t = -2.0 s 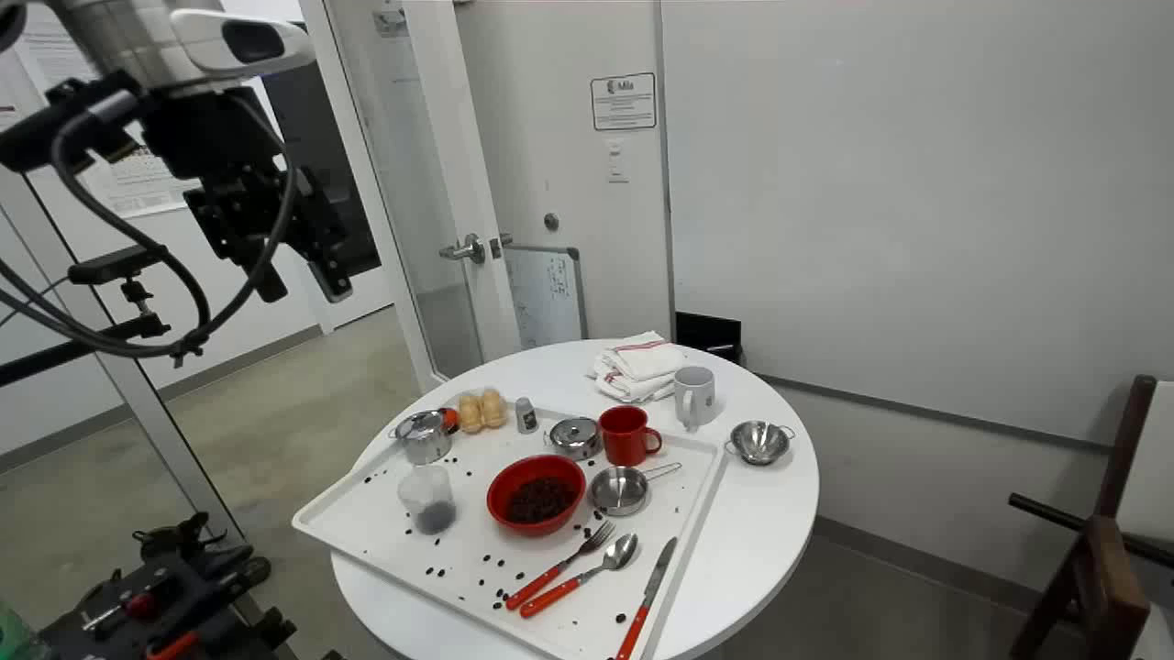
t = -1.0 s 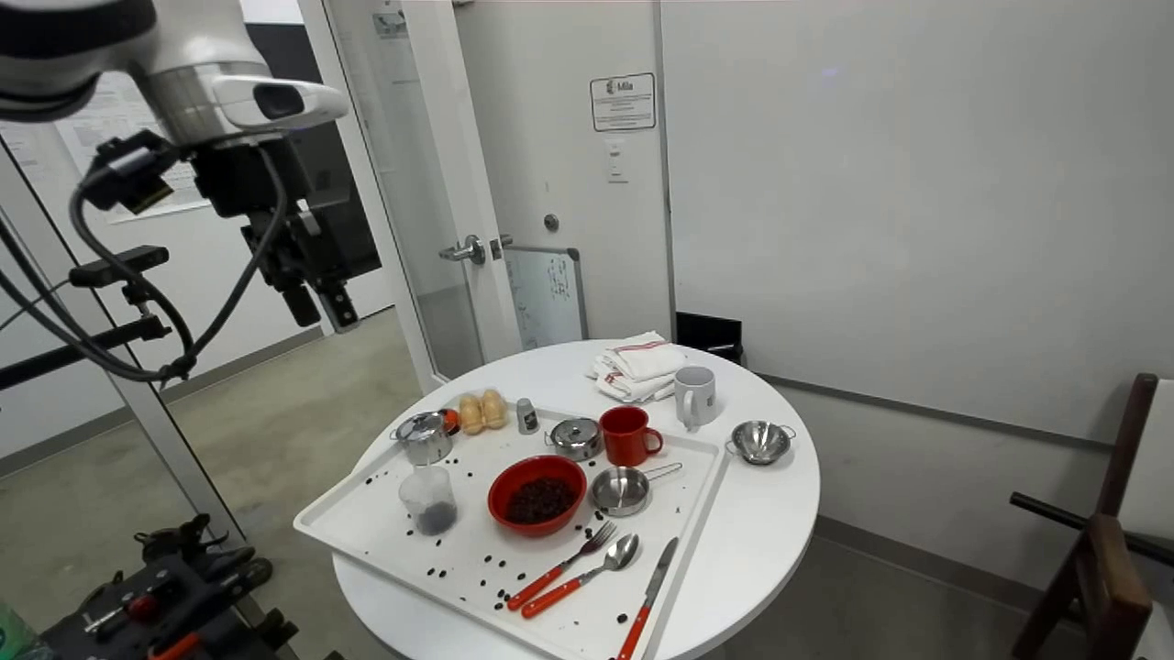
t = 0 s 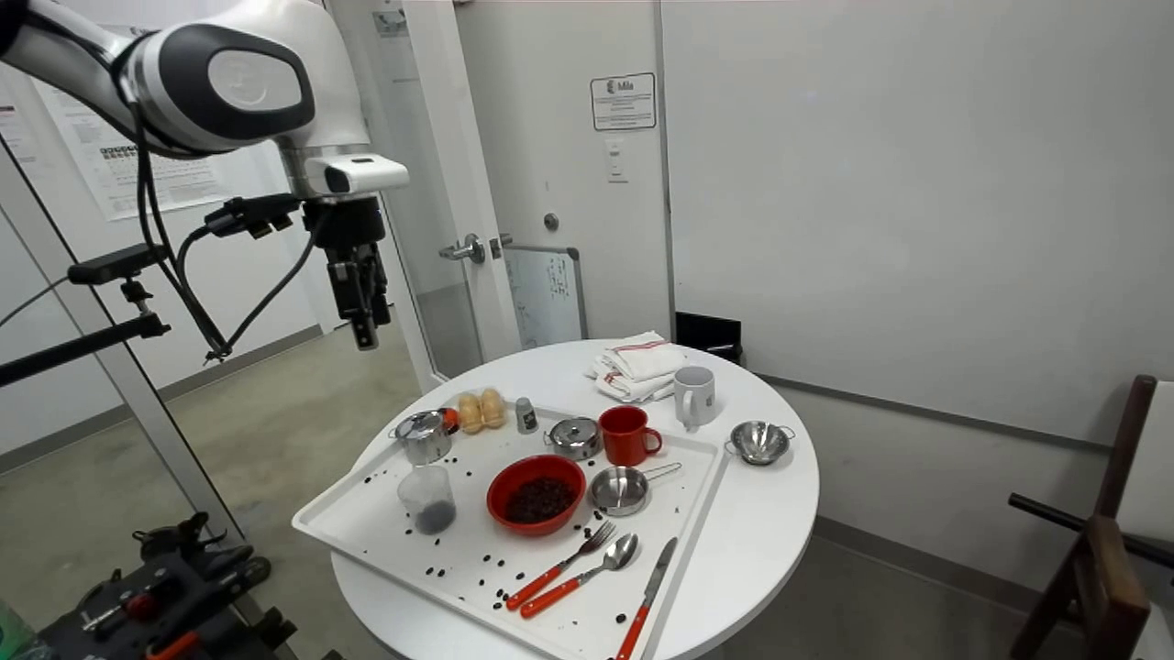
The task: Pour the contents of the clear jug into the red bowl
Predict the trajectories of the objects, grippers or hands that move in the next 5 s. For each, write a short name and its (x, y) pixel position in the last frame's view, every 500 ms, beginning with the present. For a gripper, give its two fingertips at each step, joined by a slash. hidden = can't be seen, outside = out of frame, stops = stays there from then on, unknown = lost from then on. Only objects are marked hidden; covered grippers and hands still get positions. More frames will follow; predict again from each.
gripper: (375, 347)/(387, 324) (372, 366)/(403, 341) (334, 395)/(387, 371) (321, 409)/(385, 391) (341, 434)/(405, 420) (330, 454)/(393, 439) (324, 458)/(387, 443) (384, 447)/(438, 426) (365, 472)/(416, 449) (365, 479)/(414, 455) (384, 474)/(431, 451)

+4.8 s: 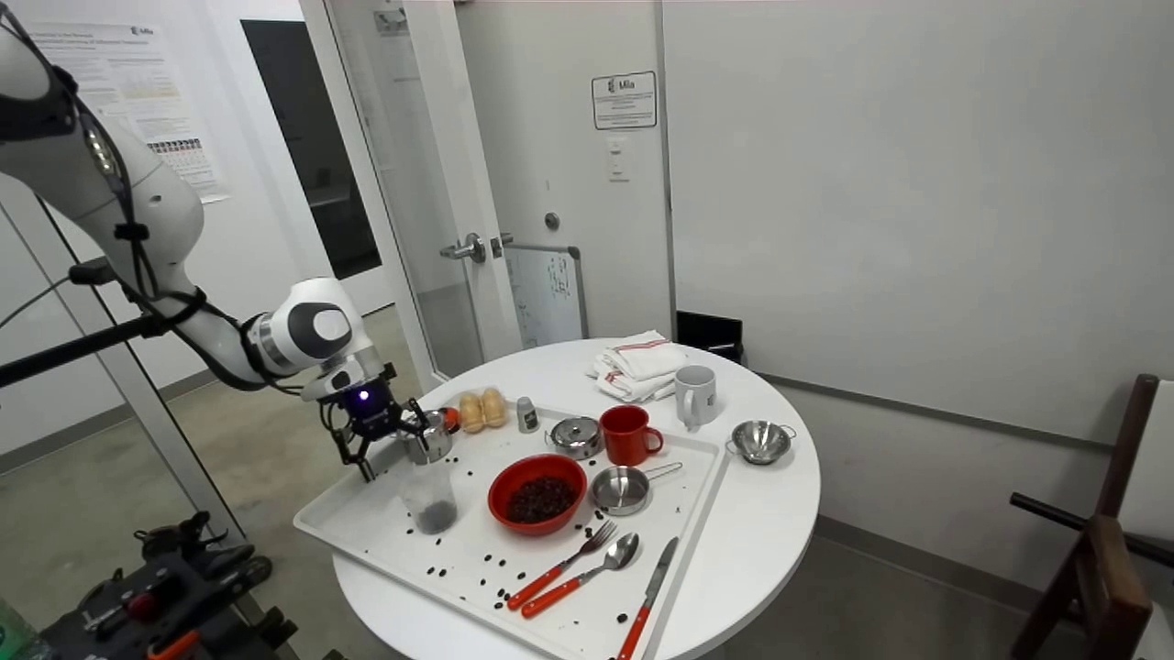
gripper: (376, 477)/(424, 453) (403, 459)/(449, 437) (412, 450)/(459, 433) (403, 449)/(451, 435) (400, 447)/(448, 435) (396, 448)/(446, 439) (389, 444)/(438, 438) (389, 444)/(438, 438) (386, 464)/(435, 456) (399, 495)/(445, 487) (407, 504)/(438, 499)

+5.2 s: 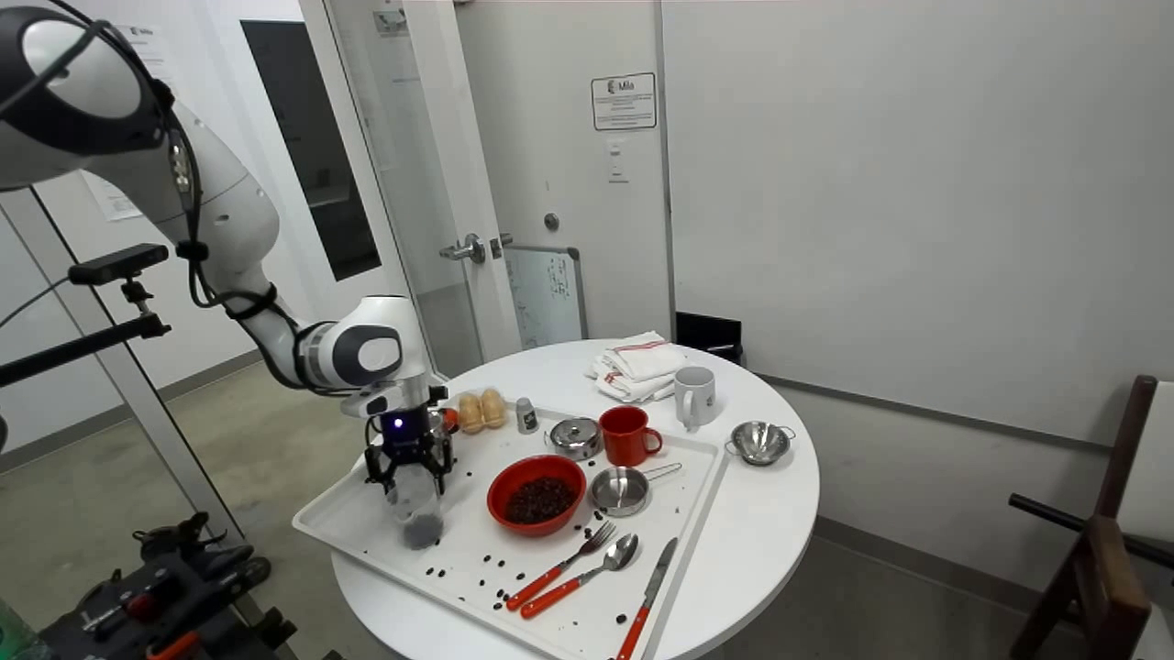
clear plastic jug: (416, 511) (411, 515) (405, 518) (401, 515) (409, 486) (433, 468) (456, 465) (460, 468) (465, 470) (476, 471) (479, 466)
gripper: (398, 502)/(439, 495) (381, 485)/(426, 478) (389, 489)/(406, 486) (392, 478)/(408, 476) (397, 453)/(412, 450) (425, 433)/(441, 431) (442, 437)/(456, 434) (444, 442)/(456, 438) (439, 441)/(451, 437) (452, 443)/(463, 439) (455, 438)/(466, 433)

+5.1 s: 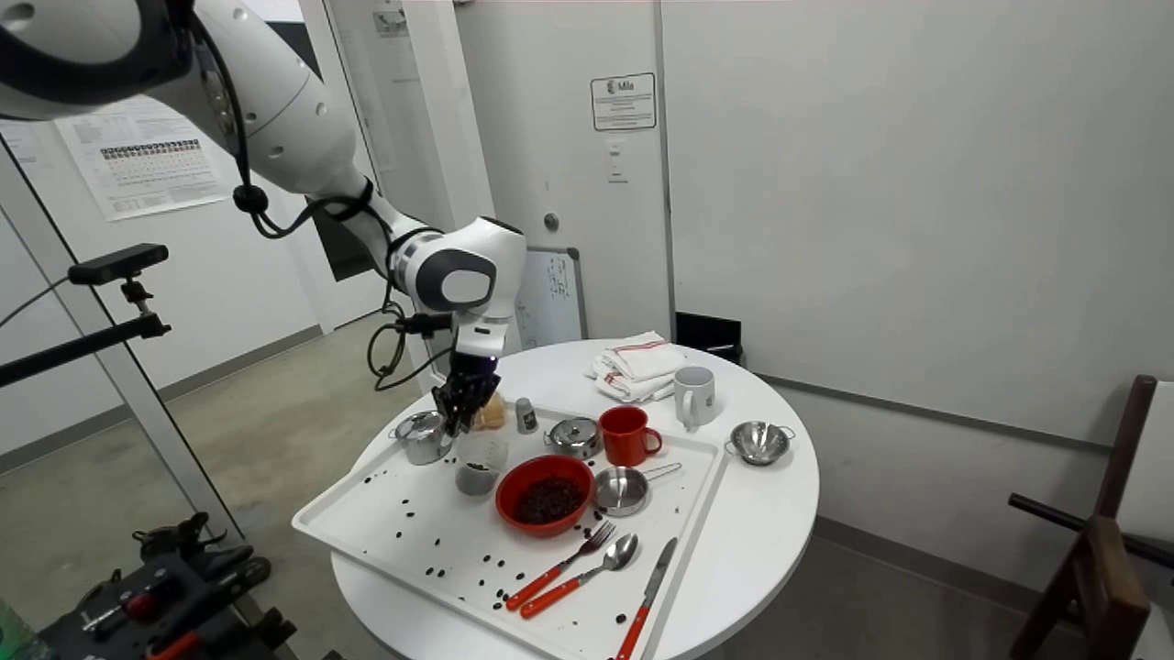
clear plastic jug: (479, 464) (481, 454) (492, 411) (496, 395) (481, 387) (476, 377) (475, 369) (467, 362) (453, 354) (457, 342) (470, 333)
gripper: (454, 437)/(466, 432) (457, 427)/(468, 423) (468, 385)/(480, 380) (472, 371)/(483, 365) (459, 362)/(470, 356) (456, 352)/(469, 347) (458, 341)/(472, 336) (456, 343)/(470, 337) (440, 326)/(453, 321) (453, 312)/(466, 308) (472, 303)/(484, 301)

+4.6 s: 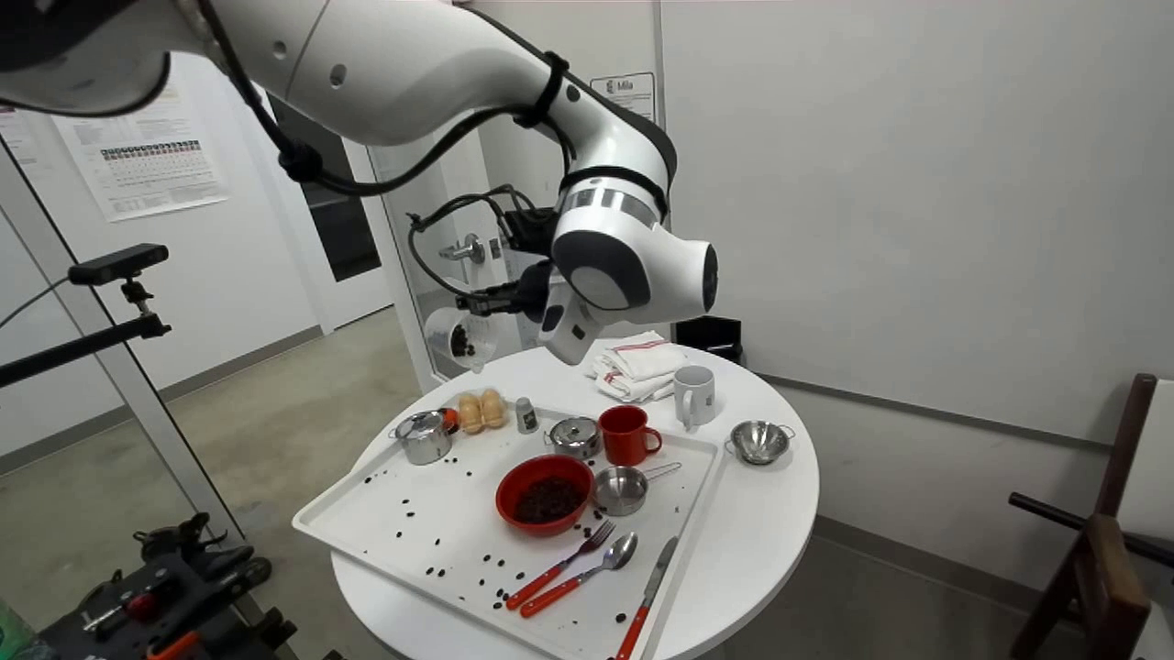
clear plastic jug: (459, 339) (472, 332) (482, 326) (480, 323) (476, 324) (479, 332) (492, 359) (501, 388) (509, 400) (511, 409) (494, 421)
gripper: (457, 309)/(470, 305) (475, 302)/(487, 300) (487, 303)/(499, 300) (486, 302)/(499, 299) (480, 300)/(491, 298) (482, 306)/(494, 304) (489, 331)/(500, 328) (488, 367)/(499, 363) (490, 374)/(500, 369) (490, 386)/(500, 379) (471, 399)/(481, 393)

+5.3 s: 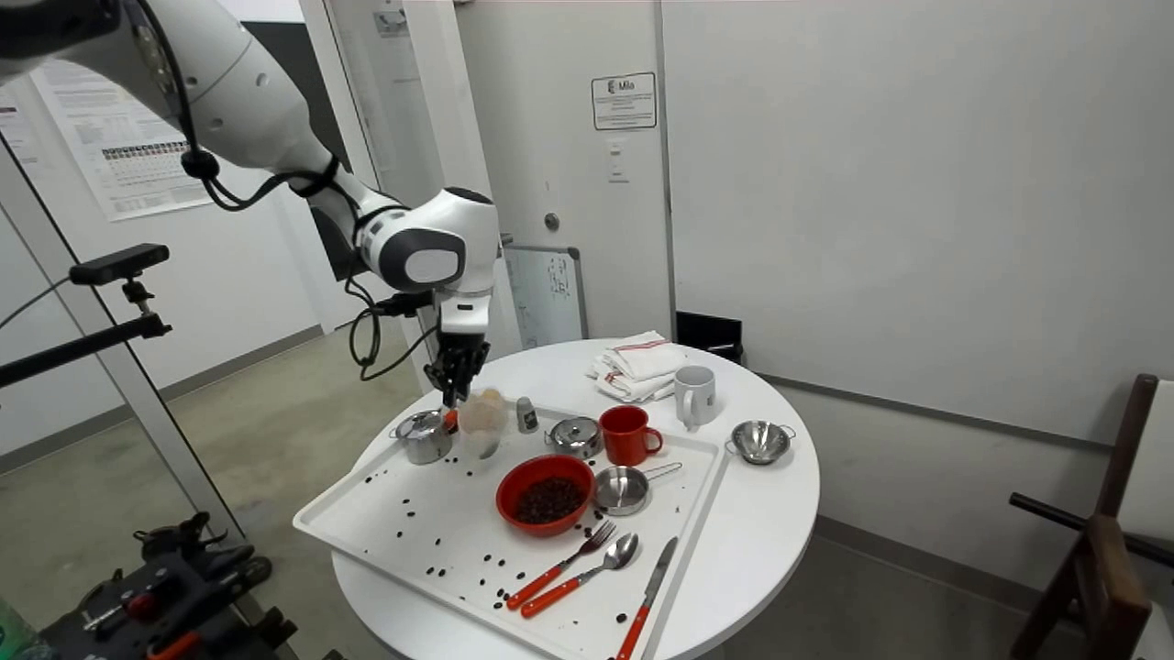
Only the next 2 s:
clear plastic jug: (482, 427) (458, 452) (439, 474) (432, 491) (426, 508)
gripper: (453, 407)/(463, 400) (430, 427)/(441, 421) (410, 451)/(421, 446) (407, 475)/(422, 468) (402, 476)/(438, 461)

